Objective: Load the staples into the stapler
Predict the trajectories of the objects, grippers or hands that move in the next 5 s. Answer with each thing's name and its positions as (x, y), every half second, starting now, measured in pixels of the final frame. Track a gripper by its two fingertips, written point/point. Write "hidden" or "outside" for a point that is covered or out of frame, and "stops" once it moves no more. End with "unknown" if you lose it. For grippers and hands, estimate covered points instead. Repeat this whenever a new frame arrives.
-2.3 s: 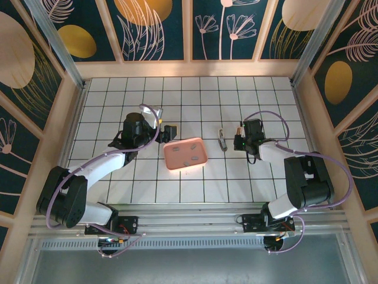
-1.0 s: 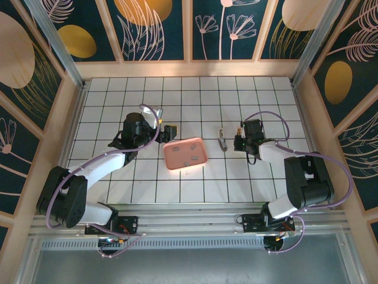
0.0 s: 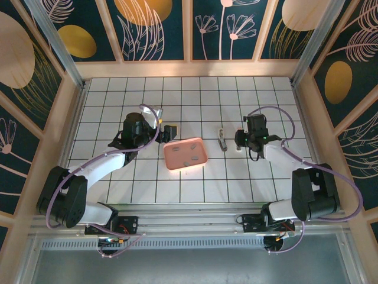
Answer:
robot's right gripper: (238, 136)/(243, 137) (237, 141)/(241, 142) (235, 142)/(239, 143) (235, 142)/(239, 142) (231, 139)/(235, 139) (234, 144)/(239, 144) (234, 144)/(238, 144) (236, 144)/(239, 143) (236, 138)/(239, 138) (232, 155)/(235, 156) (232, 166)/(235, 167)

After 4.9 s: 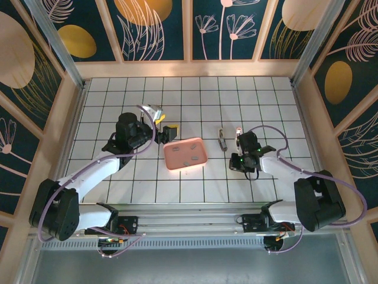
robot's right gripper: (232, 166)/(235, 166) (232, 168)/(235, 169) (231, 163)/(236, 163) (231, 167)/(237, 168) (230, 167)/(235, 168) (231, 168)/(235, 169) (233, 162)/(236, 162) (245, 140)/(247, 141) (239, 140)/(242, 140) stops

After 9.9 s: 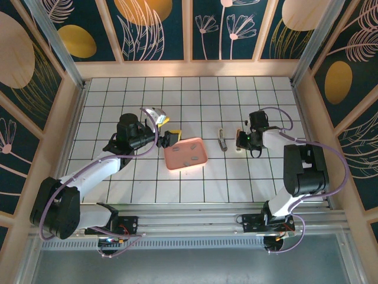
robot's left gripper: (169, 119)/(180, 131) (169, 119)/(180, 130) (169, 109)/(182, 119) (193, 102)/(206, 112) (209, 99)/(221, 109) (225, 104)/(236, 113) (235, 114)/(246, 121) (238, 120)/(248, 126) (239, 125)/(249, 131) (241, 127)/(249, 133) (242, 128)/(249, 135)
robot's right gripper: (239, 144)/(242, 144) (240, 143)/(242, 144) (244, 135)/(247, 136) (242, 141)/(245, 143) (244, 143)/(248, 146) (243, 146)/(246, 149) (242, 148)/(245, 151) (241, 150)/(243, 153) stops

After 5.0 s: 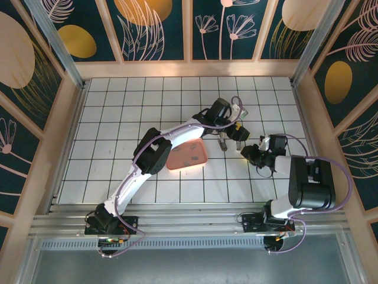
robot's left gripper: (242, 128)/(249, 135) (244, 132)/(250, 140) (244, 138)/(250, 146) (240, 141)/(246, 150) (239, 130)/(247, 140) (217, 118)/(229, 124) (211, 119)/(223, 124) stops
robot's right gripper: (241, 152)/(243, 154) (241, 152)/(243, 154) (241, 152)/(243, 154) (240, 151)/(243, 154) (246, 141)/(250, 144) (243, 135)/(248, 138) (240, 140)/(245, 142) stops

